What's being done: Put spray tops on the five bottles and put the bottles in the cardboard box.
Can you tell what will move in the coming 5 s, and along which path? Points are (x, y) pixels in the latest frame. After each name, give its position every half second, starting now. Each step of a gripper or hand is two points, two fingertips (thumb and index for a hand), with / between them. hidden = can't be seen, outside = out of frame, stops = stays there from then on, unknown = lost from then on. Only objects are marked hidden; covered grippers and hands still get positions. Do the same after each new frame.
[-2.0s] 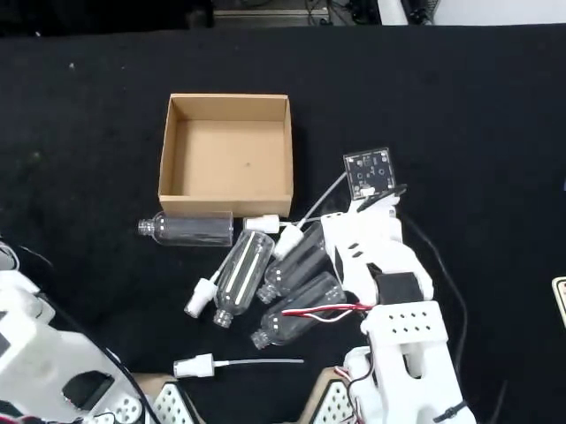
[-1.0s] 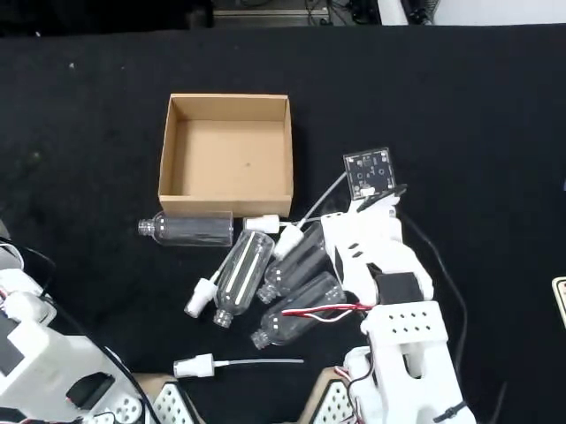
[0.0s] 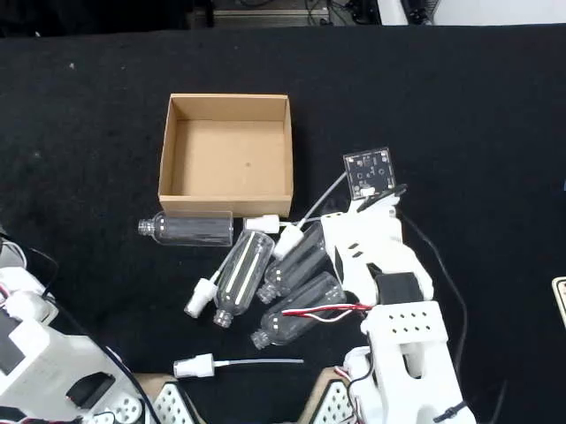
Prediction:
clear bottle with spray top: hidden (51, 124) (134, 90) (171, 92) (181, 100) (186, 102) (188, 104) (195, 104) stops
left gripper: outside (31, 106)/(78, 91) (116, 75)/(165, 67) (156, 75)/(202, 72) (166, 85)/(209, 83) (170, 87)/(210, 87) (171, 88)/(214, 88) (176, 88)/(226, 91) (175, 88)/(229, 92) (171, 103)/(223, 110) (161, 148)/(210, 152)
human hand: outside outside outside (180, 421)/(152, 409) (180, 405)/(156, 391) (183, 401)/(159, 388) (185, 404)/(161, 391) (184, 408)/(162, 396) (175, 420)/(155, 411) outside outside

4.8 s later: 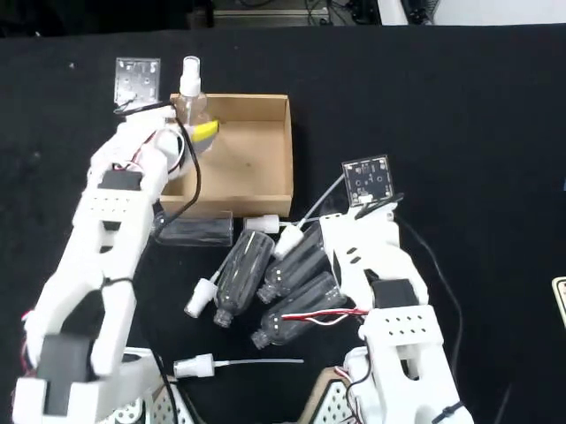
clear plastic bottle: (242, 276) (242, 276) (242, 276) (243, 276) (243, 276) (215, 270) (152, 255) (93, 263) (51, 281) (57, 279) (62, 278)
left gripper: (168, 115)/(218, 123) (159, 200)/(205, 202) (201, 265)/(239, 283) (223, 275)/(263, 303) (225, 272)/(262, 298) (199, 264)/(228, 282) (134, 249)/(165, 265) (75, 254)/(111, 266) (31, 271)/(73, 279) (35, 279)/(78, 292) (39, 286)/(83, 305)
right gripper: (326, 201)/(339, 196) (326, 201)/(339, 196) (331, 198)/(343, 193) (339, 192)/(349, 188) stops

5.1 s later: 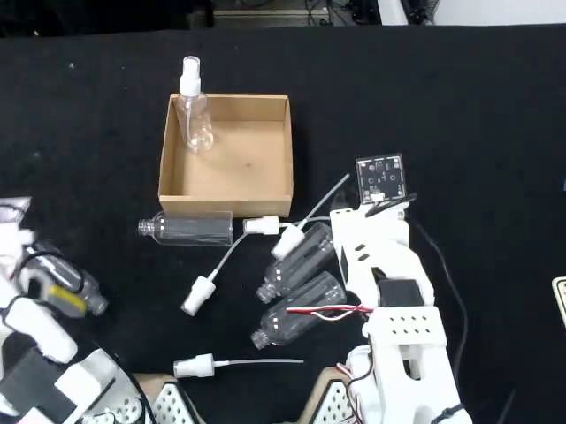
clear plastic bottle: (64, 277) (65, 286) (62, 300) (56, 316) (51, 312) (47, 308) (35, 298) (34, 301) (28, 293) (27, 290) (31, 293)
left gripper: (40, 288)/(84, 307) (31, 247)/(80, 249) (19, 260)/(61, 262) (0, 305)/(28, 297) (8, 313)/(30, 306) (27, 296)/(61, 314) (30, 281)/(75, 305) (29, 283)/(70, 308) (25, 272)/(64, 292) (19, 276)/(58, 298) (24, 279)/(64, 304)

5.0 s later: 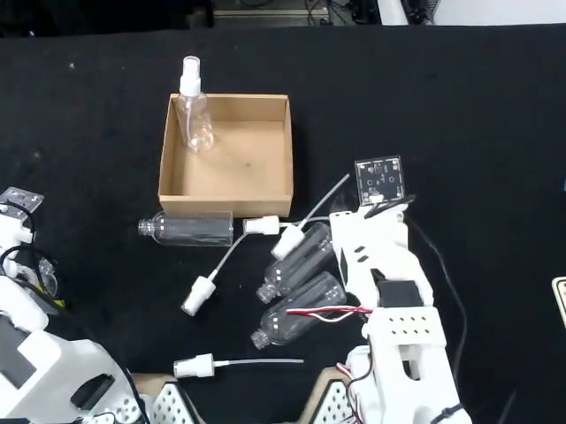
clear plastic bottle: (31, 293) (46, 296) hidden hidden hidden hidden hidden hidden hidden hidden hidden
left gripper: (24, 279)/(64, 304) (37, 279)/(75, 305) (0, 296)/(16, 294) outside outside outside outside outside outside outside outside
right gripper: (339, 193)/(349, 190) (337, 198)/(348, 193) (271, 257)/(282, 241) (210, 305)/(214, 275) (195, 309)/(205, 278) (195, 307)/(205, 281) (194, 301)/(205, 281) (192, 295)/(204, 280) (192, 294)/(205, 282) (192, 280)/(206, 267) (187, 202)/(212, 185)

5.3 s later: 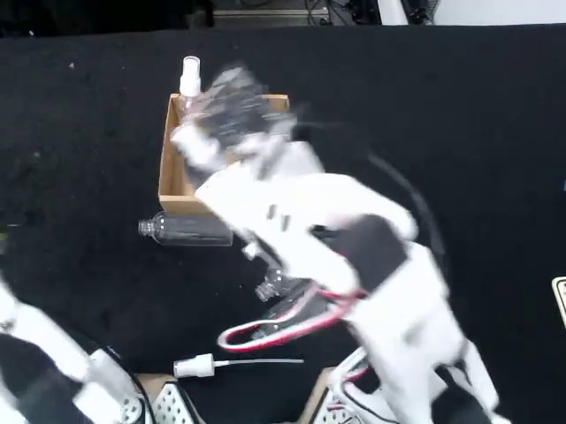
clear plastic bottle: hidden (106, 184) (137, 191) (169, 198) (194, 203) stops
white spray top: (202, 161) (281, 108) (243, 99) (205, 91) (175, 82) (180, 71) (174, 73) (168, 75) (168, 84) (171, 110) (178, 148)
left gripper: outside (90, 175)/(137, 175) (121, 175)/(166, 182) (153, 174)/(196, 188) (179, 174)/(220, 193) (182, 177)/(225, 193) (183, 176)/(225, 194) stops
right gripper: (185, 155)/(215, 135) (258, 85)/(301, 76) (217, 78)/(258, 65) (175, 71)/(215, 55) (142, 63)/(182, 43) (145, 51)/(187, 31) (140, 55)/(179, 35) (135, 59)/(171, 38) (135, 69)/(170, 48) (142, 98)/(174, 77) (166, 132)/(194, 112)

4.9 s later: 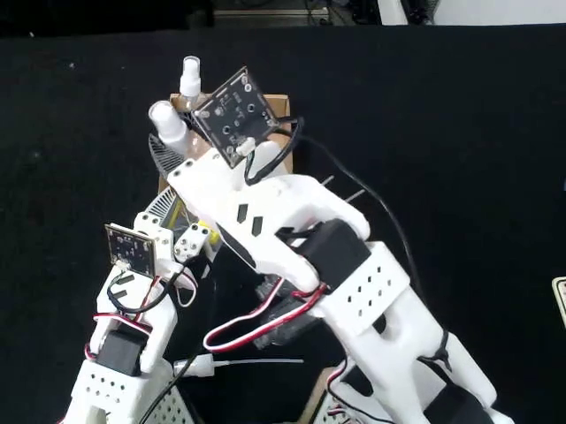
clear plastic bottle: (197, 205) (192, 198) (101, 192) (20, 201) hidden hidden hidden hidden hidden hidden hidden
white spray top: (177, 144) (180, 159) (80, 160) hidden hidden hidden hidden hidden hidden hidden hidden
left gripper: (181, 178)/(222, 201) (176, 176)/(222, 187) (77, 177)/(123, 167) (11, 191)/(27, 171) outside outside outside outside outside outside outside
right gripper: (150, 134)/(181, 113) (210, 126)/(229, 107) (294, 148)/(315, 143) (321, 176)/(336, 172) (322, 184)/(334, 179) stops

